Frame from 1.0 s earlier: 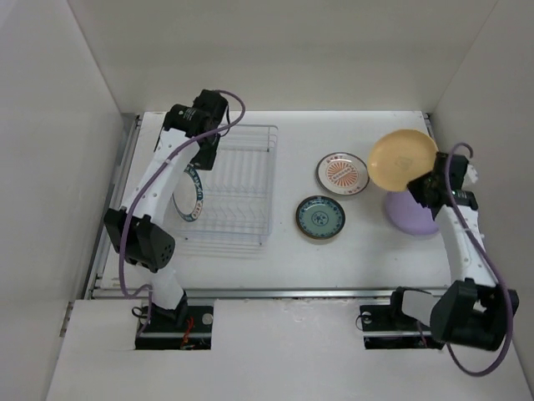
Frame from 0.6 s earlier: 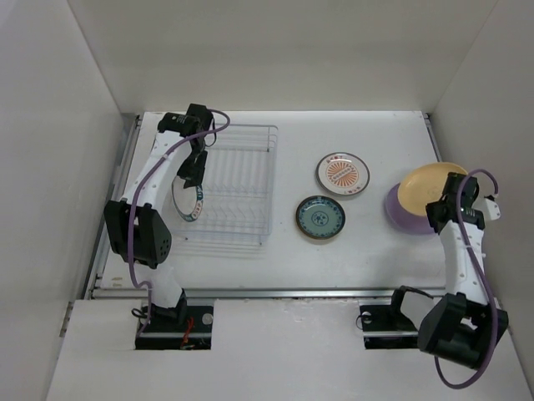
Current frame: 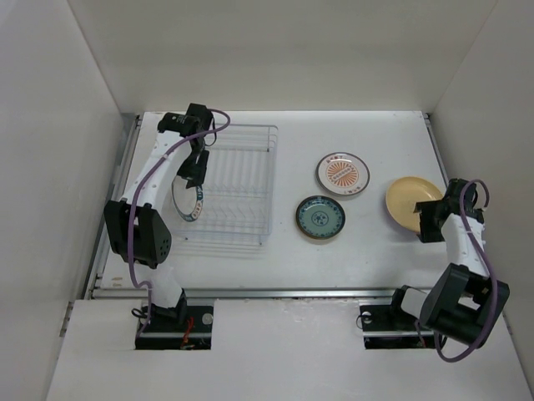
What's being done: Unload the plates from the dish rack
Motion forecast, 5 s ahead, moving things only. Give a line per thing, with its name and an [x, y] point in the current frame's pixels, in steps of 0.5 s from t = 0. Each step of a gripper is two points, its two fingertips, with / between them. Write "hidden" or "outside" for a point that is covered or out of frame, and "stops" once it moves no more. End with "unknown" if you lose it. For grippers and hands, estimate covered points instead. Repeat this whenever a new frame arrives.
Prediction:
white plate with green lettered rim: [187, 190] [187, 190] [188, 180] [191, 153] [227, 150] [261, 162] [285, 157] [342, 162] [348, 171] [342, 172] [341, 172]
robot's left gripper: [154, 176]/[187, 186] [159, 180]/[187, 189] [176, 189]/[179, 189] [175, 156]/[179, 157] [222, 159]/[225, 159] [237, 164]/[240, 165] [212, 160]/[241, 165] [149, 164]/[184, 166] [148, 166]/[183, 168] [147, 169]/[182, 172] [122, 170]/[159, 171]
robot's right gripper: [417, 214]/[420, 234] [416, 202]/[420, 225] [422, 183]/[428, 206] [403, 165]/[414, 183] [295, 168]/[311, 169] [277, 169]/[279, 169] [296, 153]/[296, 153] [358, 169]/[358, 169] [353, 179]/[368, 193] [360, 159]/[381, 170] [381, 147]/[406, 161]

